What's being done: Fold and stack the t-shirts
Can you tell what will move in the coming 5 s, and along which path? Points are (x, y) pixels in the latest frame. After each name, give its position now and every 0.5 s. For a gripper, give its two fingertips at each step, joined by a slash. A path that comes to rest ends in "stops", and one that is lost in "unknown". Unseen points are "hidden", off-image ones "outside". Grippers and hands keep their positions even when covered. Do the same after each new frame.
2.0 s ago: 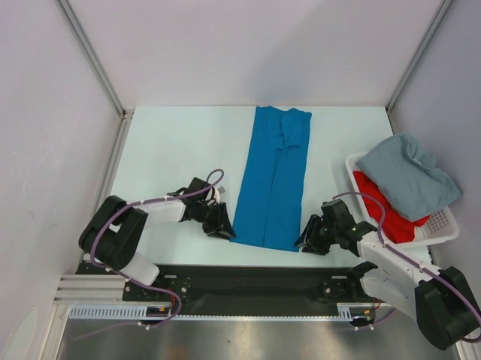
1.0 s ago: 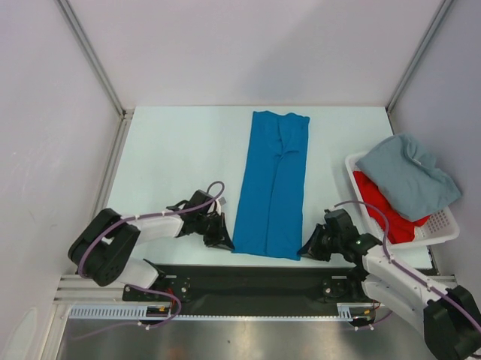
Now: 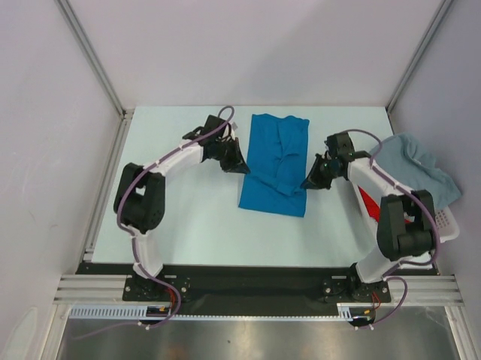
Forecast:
robot's left gripper: (249, 172)/(249, 172) (250, 164)/(250, 164) (251, 162)/(251, 162) (250, 156)/(250, 156) (243, 159)/(250, 156) (225, 158)/(237, 157) (219, 188)/(230, 188) (218, 187)/(229, 187) (218, 188)/(229, 188) (224, 188)/(233, 188) (252, 183)/(252, 183)
robot's right gripper: (302, 187)/(302, 187) (300, 168)/(300, 168) (304, 168)/(304, 168) (306, 161)/(306, 161) (305, 161)/(307, 163) (302, 159)/(316, 165) (274, 176)/(291, 179) (274, 163)/(286, 166) (277, 151)/(291, 153) (281, 159)/(292, 161) (295, 179)/(295, 179)

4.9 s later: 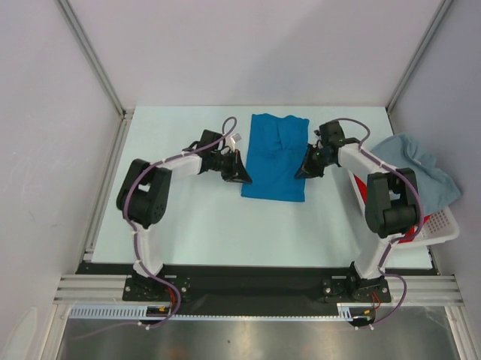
robot's left gripper: (251, 182)/(251, 182) (251, 192)/(251, 192) (247, 189)/(250, 189) (250, 192)/(252, 191) (257, 178)/(258, 177) (244, 184)/(252, 183) (235, 194)/(245, 192) (238, 198)/(245, 195) (241, 198)/(246, 194) stops
robot's right gripper: (295, 177)/(295, 177) (301, 198)/(301, 198) (304, 194)/(304, 194) (295, 184)/(295, 184) (270, 161)/(270, 161) (273, 143)/(274, 145) (293, 161)/(305, 166) (298, 206)/(306, 211) (300, 202)/(308, 208) (297, 196)/(304, 202) (301, 199)/(301, 199)

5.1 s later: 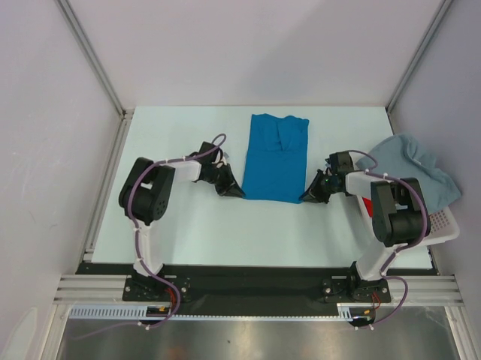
blue t-shirt: (276, 160) (273, 178) (273, 197) (272, 186) (272, 175) (273, 169) (273, 165) (273, 163) stops
robot's left gripper: (244, 196)/(244, 196) (241, 217)/(241, 217) (238, 242)/(238, 242) (243, 205)/(243, 205) (246, 164)/(246, 164) (247, 150)/(247, 150) (247, 143)/(247, 143) (246, 143)/(247, 143) (231, 131)/(238, 128) (261, 172)/(261, 172) (256, 182)/(256, 182)
robot's right gripper: (301, 200)/(301, 200) (304, 222)/(304, 222) (307, 237)/(307, 237) (308, 209)/(308, 209) (302, 167)/(302, 167) (301, 148)/(301, 148) (298, 144)/(298, 144) (300, 141)/(300, 141) (306, 128)/(313, 133) (285, 142)/(285, 142) (293, 137)/(294, 138)

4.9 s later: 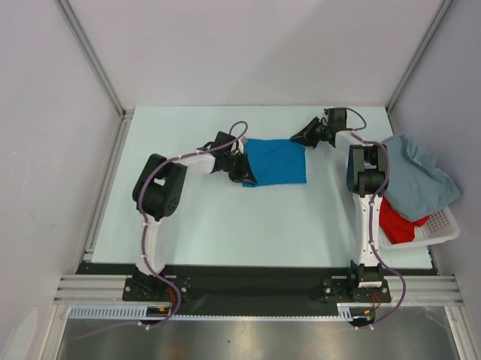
robot's left gripper: (256, 182)/(256, 182) (260, 161)/(263, 160) (250, 179)/(251, 179) (248, 174)/(251, 173) (253, 182)/(254, 182) (248, 182)/(254, 179) (235, 127)/(250, 128) (236, 145)/(249, 144) (243, 147)/(256, 145) (247, 150)/(253, 148) (246, 152)/(246, 152)
robot's right gripper: (292, 139)/(292, 139) (291, 135)/(293, 137) (300, 183)/(300, 183) (302, 171)/(302, 171) (270, 182)/(270, 182) (296, 178)/(296, 178) (300, 169)/(304, 171) (292, 183)/(296, 185) (291, 182)/(295, 184) (291, 180)/(295, 182) (284, 186)/(287, 187)

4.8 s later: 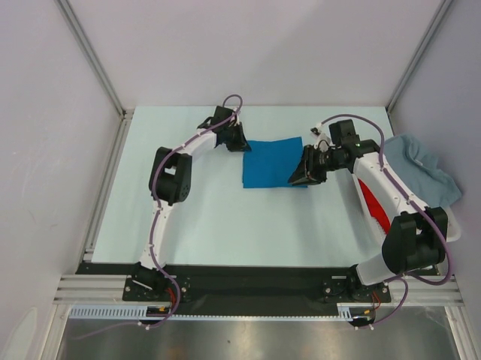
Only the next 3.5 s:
blue t-shirt: (274, 164) (246, 164) (202, 155) (177, 139) (164, 129) (157, 125) stops
robot's left gripper: (250, 150)/(250, 150) (223, 157)/(223, 157) (174, 141)/(174, 141) (153, 117)/(153, 117) (146, 107)/(146, 107) (137, 104)/(138, 105) (129, 99)/(150, 102) (213, 151)/(237, 156)
robot's right gripper: (288, 182)/(292, 184) (277, 190)/(281, 191) (268, 192)/(272, 193) (269, 177)/(273, 178) (271, 176)/(274, 178) (271, 175)/(275, 177) (272, 177)/(276, 178) (293, 206)/(303, 212)

